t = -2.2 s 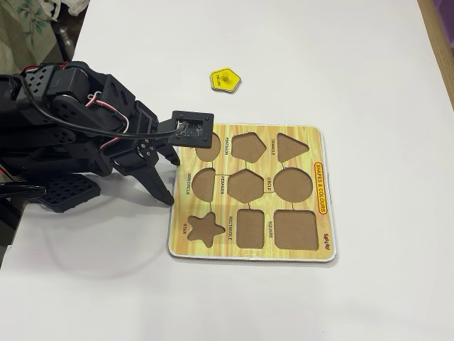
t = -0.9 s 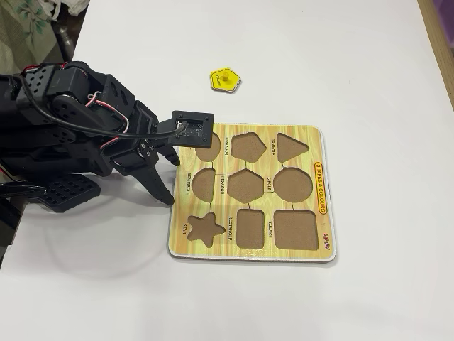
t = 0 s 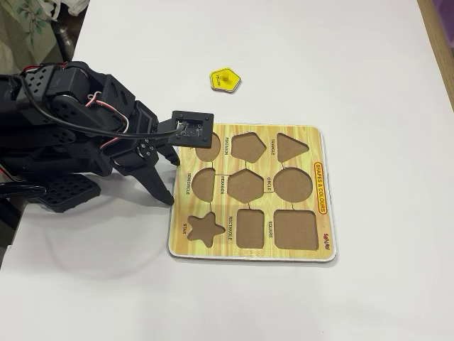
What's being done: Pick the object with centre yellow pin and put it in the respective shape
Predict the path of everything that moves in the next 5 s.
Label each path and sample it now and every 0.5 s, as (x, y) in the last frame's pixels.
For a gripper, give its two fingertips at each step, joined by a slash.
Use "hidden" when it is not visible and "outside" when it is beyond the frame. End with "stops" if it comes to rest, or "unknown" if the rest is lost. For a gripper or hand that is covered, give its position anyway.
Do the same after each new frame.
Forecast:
gripper: (178, 167)/(173, 204) (178, 167)/(173, 204) (178, 167)/(173, 204) (178, 167)/(173, 204) (178, 167)/(173, 204) (178, 167)/(173, 204) (174, 160)/(169, 197) (188, 130)/(190, 167) (200, 90)/(216, 120) (203, 64)/(225, 87) (200, 60)/(225, 79)

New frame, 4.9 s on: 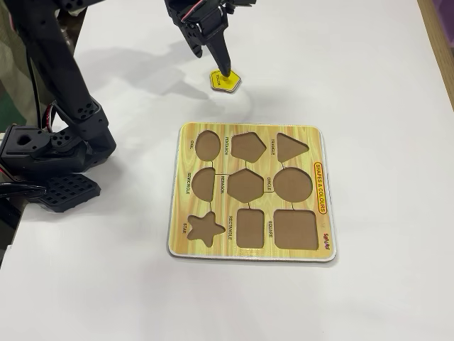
gripper: (202, 59)/(226, 79) (204, 61)/(229, 79) (208, 70)/(232, 88) (211, 73)/(235, 92) (213, 71)/(237, 89) (219, 66)/(243, 85) (217, 73)/(232, 85) (218, 73)/(230, 83) (220, 75)/(231, 84) (221, 76)/(229, 83) (218, 80)/(226, 87)

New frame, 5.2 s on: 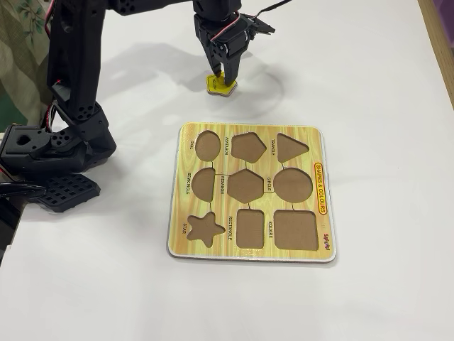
yellow pentagon puzzle piece: (221, 84) (218, 86) (216, 85) (220, 89) (232, 109) (242, 136) (249, 149) (250, 139) (247, 141) (242, 146) (248, 146)
gripper: (218, 80)/(226, 87) (213, 86)/(220, 92) (213, 86)/(216, 88) (223, 80)/(225, 83) (232, 101)/(234, 103) (245, 133)/(248, 135) (248, 143)/(251, 146) (248, 133)/(250, 136) (244, 135)/(247, 138) (241, 139)/(244, 142) (246, 139)/(249, 142)

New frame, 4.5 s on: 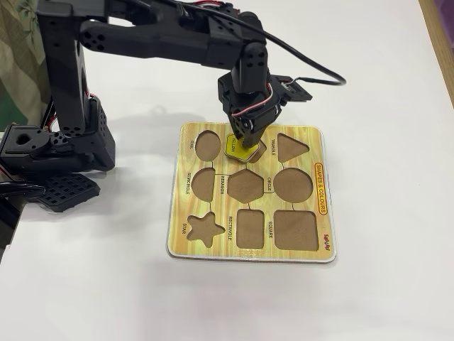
gripper: (241, 139)/(244, 142) (246, 139)/(249, 142) (246, 139)/(249, 142) (246, 142)/(249, 145) (249, 142)/(251, 144) (250, 141)/(253, 144) (252, 141)/(272, 163) (267, 123)/(290, 143) (281, 96)/(306, 116) (256, 97)/(277, 120) (229, 105)/(238, 135)

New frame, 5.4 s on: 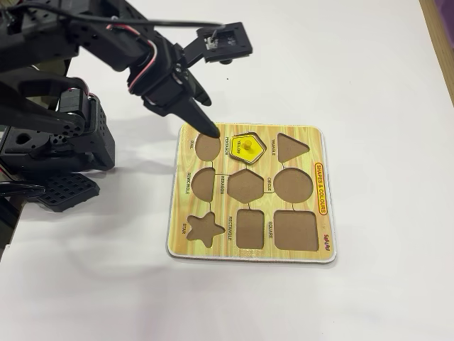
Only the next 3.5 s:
gripper: (215, 105)/(223, 135) (205, 114)/(204, 147) (200, 136)/(199, 168) (196, 141)/(195, 173) (182, 149)/(180, 180) (183, 160)/(177, 190) stops

